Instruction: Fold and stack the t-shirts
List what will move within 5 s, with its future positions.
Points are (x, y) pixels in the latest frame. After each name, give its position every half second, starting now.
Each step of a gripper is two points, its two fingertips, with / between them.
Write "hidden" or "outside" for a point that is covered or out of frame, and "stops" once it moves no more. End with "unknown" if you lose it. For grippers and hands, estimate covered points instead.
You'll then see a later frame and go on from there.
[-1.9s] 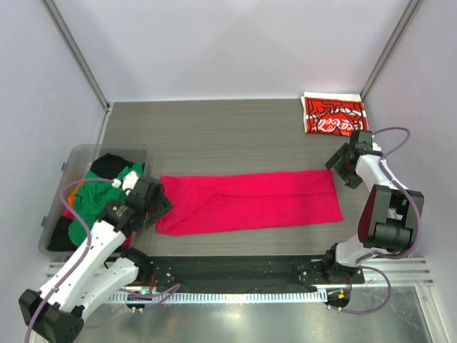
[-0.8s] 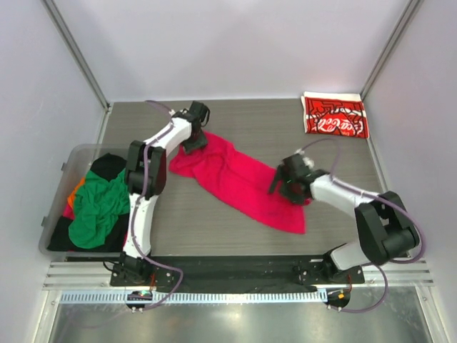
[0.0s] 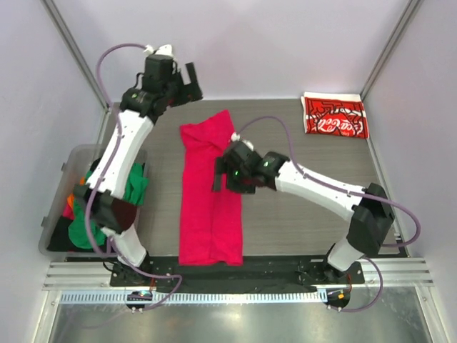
pink-red t-shirt: (211, 191) (211, 191) (211, 193) (214, 187) (218, 175) (218, 175) (218, 175) (218, 175) (219, 175) (223, 173) (226, 157)
robot's left gripper: (177, 99)/(203, 93) (153, 181)/(179, 175) (145, 197)/(170, 190) (145, 197)/(170, 189) (147, 197)/(172, 190) (163, 216)/(183, 207) (170, 236)/(186, 227) (173, 238)/(185, 231) (181, 233)/(183, 232) (188, 227)/(188, 227) (192, 192)/(192, 192)
robot's right gripper: (213, 189)/(235, 191) (197, 126)/(212, 129) (194, 131)/(206, 136) (206, 123)/(218, 129) (212, 114)/(224, 119) (234, 110)/(250, 115) (240, 241)/(255, 243) (230, 244)/(238, 245) (236, 245)/(237, 245) (250, 244)/(250, 244) (256, 190)/(256, 190)

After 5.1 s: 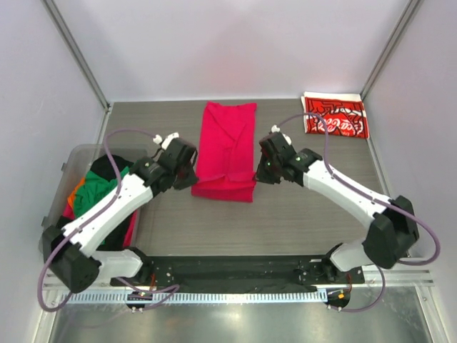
robot's left gripper: (194, 181)/(194, 181) (197, 151)/(197, 151) (197, 150)/(198, 150) (199, 147)/(199, 147) (183, 139)/(199, 132) (162, 175)/(181, 168) (154, 190)/(173, 186) (166, 190)/(184, 184) (184, 188)/(196, 181) (190, 190)/(198, 184) (194, 185)/(198, 182)
robot's right gripper: (256, 179)/(256, 179) (256, 155)/(257, 155) (255, 153)/(255, 153) (253, 150)/(253, 150) (249, 134)/(264, 137) (215, 166)/(229, 165) (219, 154)/(233, 154) (236, 118)/(252, 120) (252, 182)/(265, 186) (249, 185)/(257, 190) (250, 186)/(253, 188)

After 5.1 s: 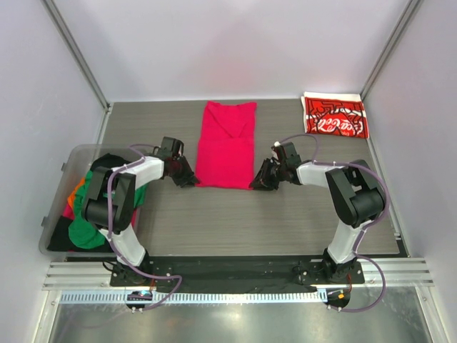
pink-red t-shirt: (226, 146) (227, 148) (231, 165) (233, 175) (234, 174) (235, 170) (233, 166) (232, 166) (232, 167) (228, 169) (227, 169)
robot's left gripper: (195, 185)/(198, 182) (199, 186)/(199, 186) (202, 197)/(202, 197) (196, 188)/(196, 188) (201, 163)/(201, 163) (203, 149)/(203, 149) (200, 145)/(201, 145) (188, 142)/(203, 133) (210, 186)/(222, 181) (201, 188)/(213, 185) (178, 163)/(203, 161)
robot's right gripper: (250, 186)/(253, 188) (253, 189)/(253, 189) (268, 191)/(268, 191) (272, 178)/(272, 178) (271, 156)/(272, 156) (267, 142)/(267, 142) (259, 137)/(262, 138) (256, 129)/(269, 135) (249, 182)/(255, 184) (256, 196)/(263, 199) (250, 163)/(267, 169)

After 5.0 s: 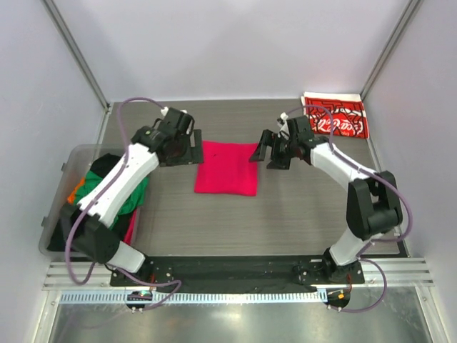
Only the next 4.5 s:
pink-red t-shirt: (227, 169) (227, 169) (227, 169) (246, 163) (300, 135) (320, 107) (320, 100) (322, 102) (327, 109) (330, 113)
robot's left gripper: (176, 164)/(200, 162) (145, 196)/(171, 193) (141, 194)/(167, 190) (133, 195)/(159, 189) stops
robot's right gripper: (251, 160)/(267, 167) (250, 151)/(263, 157) (249, 158)/(250, 158) (270, 150)/(270, 150) (314, 115)/(314, 115) (332, 84)/(332, 84) (334, 82)/(334, 82) (336, 82)/(337, 82) (345, 87)/(346, 87) (344, 89)/(368, 91)

